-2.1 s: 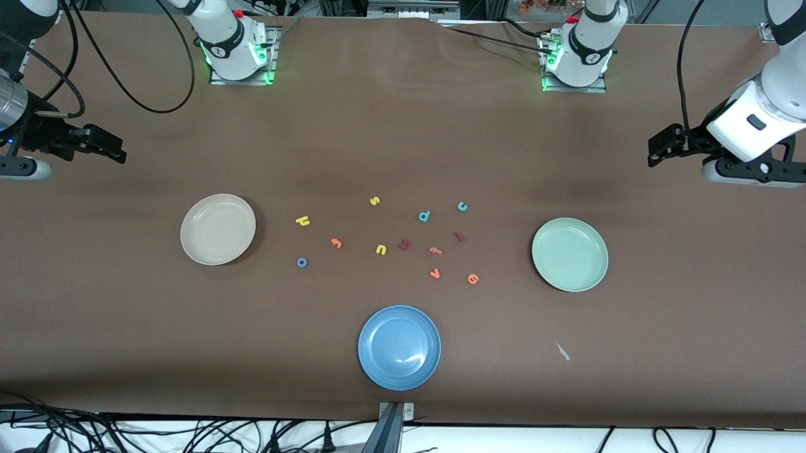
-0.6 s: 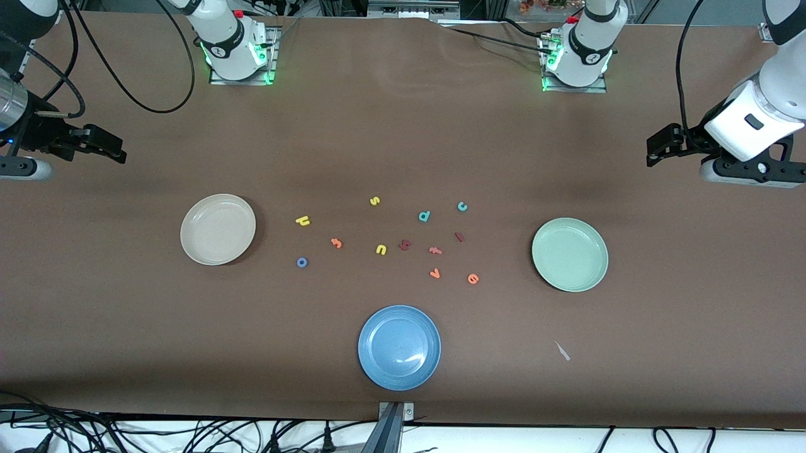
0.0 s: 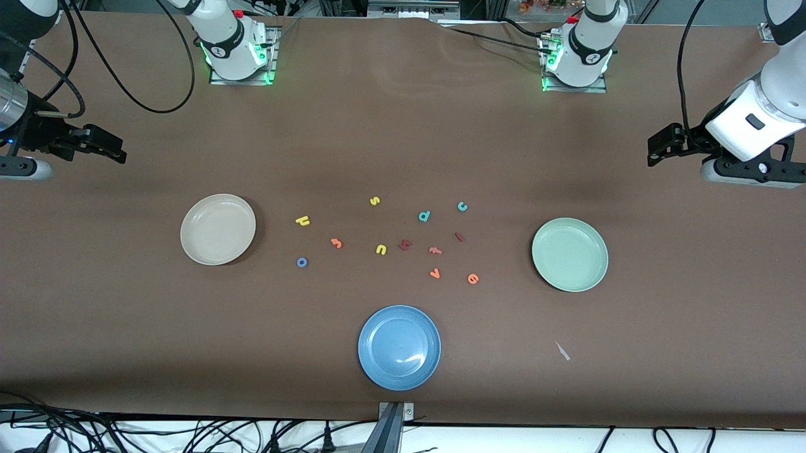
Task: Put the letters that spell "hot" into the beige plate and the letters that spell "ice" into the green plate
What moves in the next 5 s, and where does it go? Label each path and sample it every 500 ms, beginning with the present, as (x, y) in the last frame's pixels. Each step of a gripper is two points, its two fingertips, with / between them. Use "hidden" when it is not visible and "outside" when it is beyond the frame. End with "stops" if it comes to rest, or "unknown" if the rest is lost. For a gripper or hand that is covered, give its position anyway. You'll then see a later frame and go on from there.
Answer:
robot's left gripper: (650, 161)/(701, 166) (651, 161)/(701, 165) (651, 160)/(701, 164) (651, 160)/(701, 164) (651, 160)/(701, 164) (651, 160)/(701, 164) (651, 160)/(701, 164) (651, 160)/(701, 164) (650, 159)/(700, 164) (638, 161)/(688, 167) (614, 159)/(664, 168)
robot's right gripper: (75, 157)/(123, 159) (77, 157)/(124, 159) (81, 160)/(128, 163) (111, 165)/(152, 172) (184, 175)/(216, 198) (251, 188)/(269, 219) (291, 193)/(303, 226) (294, 200)/(304, 230) (298, 206)/(307, 235) stops

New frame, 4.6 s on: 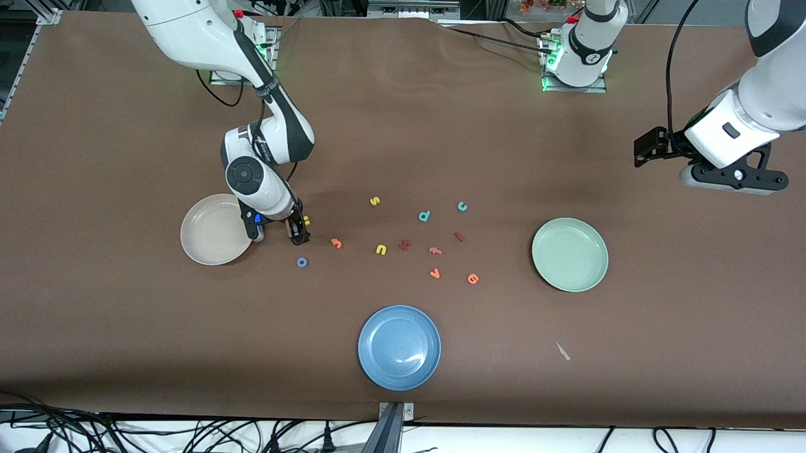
yellow letter h: (302, 220) (303, 221) (303, 221) (304, 223) (290, 210) (260, 210) (227, 215) (214, 218) hidden hidden hidden
robot's left gripper: (637, 162)/(687, 167) (613, 160)/(662, 169) (613, 160)/(662, 170) (592, 169)/(639, 179) (525, 186)/(566, 195) (491, 235)/(527, 240) (467, 257)/(502, 263) (454, 275)/(487, 284) (462, 280)/(488, 294) (464, 278)/(487, 291) (466, 276)/(483, 285)
robot's right gripper: (297, 207)/(306, 235) (299, 211)/(306, 234) (302, 219)/(305, 232) (303, 222)/(305, 230) (297, 215)/(302, 222) (240, 208)/(248, 213) (217, 219)/(226, 222) (205, 211)/(227, 216) (221, 214)/(251, 222) (257, 233)/(290, 237) (272, 250)/(305, 251)

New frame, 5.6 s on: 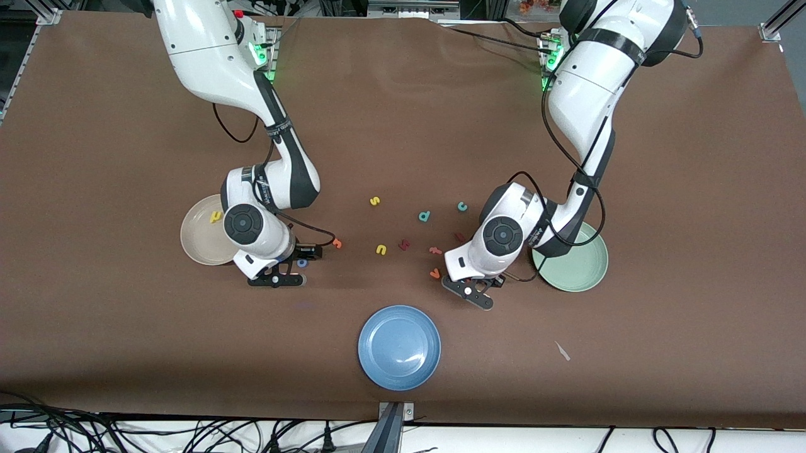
blue letter o: (302, 262) (302, 262) (302, 262) hidden hidden hidden hidden (227, 233) stops
robot's left gripper: (468, 274)/(476, 278) (483, 271)/(491, 276) (529, 248)/(538, 252) (555, 249)/(563, 253) (550, 247)/(570, 257) (522, 238)/(555, 250) (472, 230)/(507, 227) (441, 230)/(467, 218) (448, 233)/(463, 226) (449, 234)/(461, 229) (456, 236)/(462, 233)
robot's right gripper: (281, 257)/(313, 257) (285, 257)/(311, 257) (291, 259)/(311, 259) (294, 260)/(309, 260) (296, 260)/(306, 260) (297, 262)/(307, 262) (264, 246)/(274, 247) (232, 231)/(242, 231) (213, 230)/(234, 229) (250, 224)/(282, 232) (303, 231)/(335, 236)

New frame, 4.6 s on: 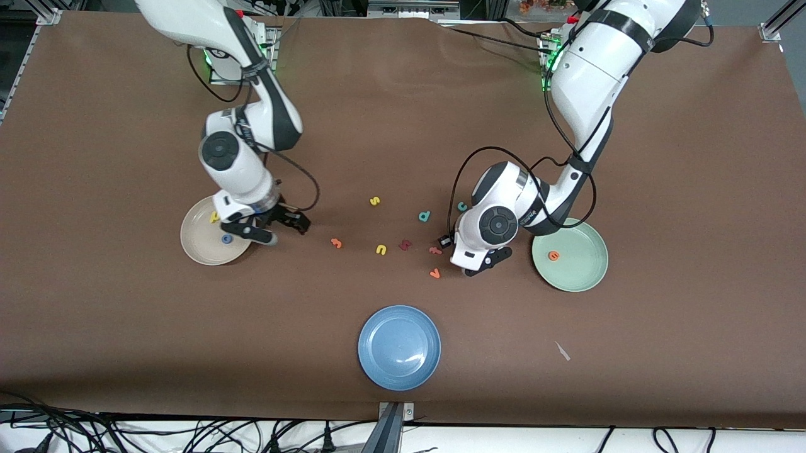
robot's left gripper: (450, 235)/(461, 229) (459, 237)/(461, 236) (465, 241)/(467, 240) (515, 244)/(518, 243) (561, 247)/(564, 246) (570, 234)/(573, 235) (546, 231)/(572, 231) (479, 210)/(512, 206) (452, 200)/(484, 202) (444, 199)/(473, 209) (450, 199)/(471, 210)
robot's right gripper: (271, 224)/(302, 232) (305, 235)/(338, 236) (315, 238)/(347, 233) (321, 242)/(351, 235) (324, 242)/(347, 237) (327, 242)/(344, 239) (329, 242)/(340, 240) stops

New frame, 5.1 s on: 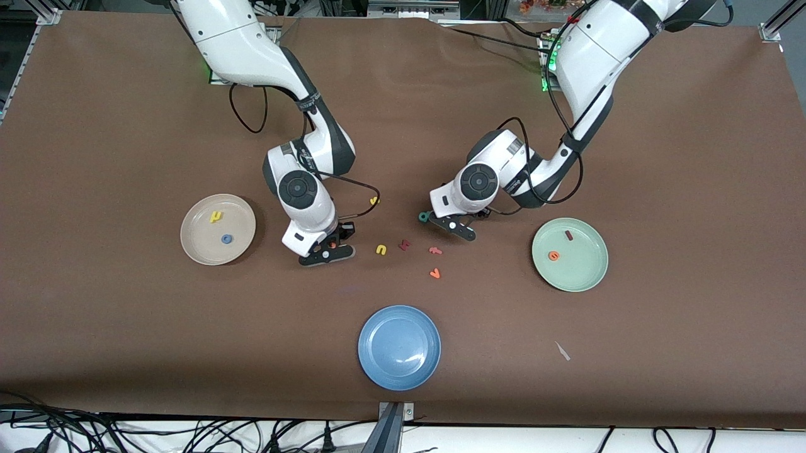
orange letter t: (332, 245) (309, 253) (269, 241) (231, 237) (210, 244) stops
robot's left gripper: (451, 199)/(471, 210) (461, 203)/(468, 207) (472, 206)/(480, 210) (526, 231)/(534, 235) (563, 257)/(571, 261) (574, 264)/(582, 268) (568, 257)/(594, 271) (572, 243)/(608, 264) (607, 233)/(653, 253) (646, 202)/(698, 215) (640, 152)/(690, 162)
robot's right gripper: (331, 244)/(337, 242) (308, 250)/(314, 250) (261, 237)/(267, 238) (229, 230)/(235, 232) (203, 227)/(225, 234) (193, 209)/(229, 221) (192, 202)/(230, 213) (193, 198)/(231, 210) (148, 192)/(189, 201) (102, 160)/(146, 169) (78, 151)/(124, 157)

